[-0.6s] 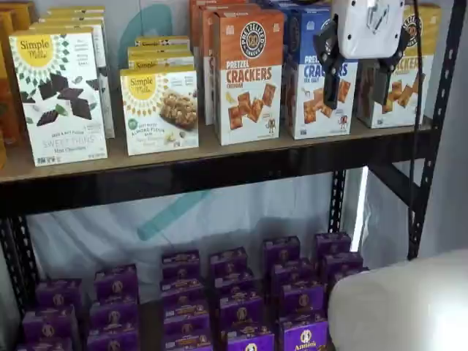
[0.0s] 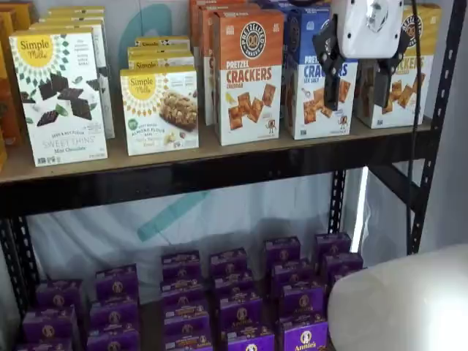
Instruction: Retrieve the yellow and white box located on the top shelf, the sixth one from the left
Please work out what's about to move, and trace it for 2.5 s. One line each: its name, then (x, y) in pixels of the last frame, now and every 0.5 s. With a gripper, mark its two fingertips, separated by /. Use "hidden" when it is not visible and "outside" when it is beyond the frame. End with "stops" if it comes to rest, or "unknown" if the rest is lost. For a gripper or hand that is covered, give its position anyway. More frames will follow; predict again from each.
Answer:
black two-finger robot gripper: (333, 110)/(382, 107) (336, 114)/(384, 109) (339, 117)/(385, 111) (348, 112)/(393, 106) (361, 101)/(404, 95) (374, 90)/(415, 85)

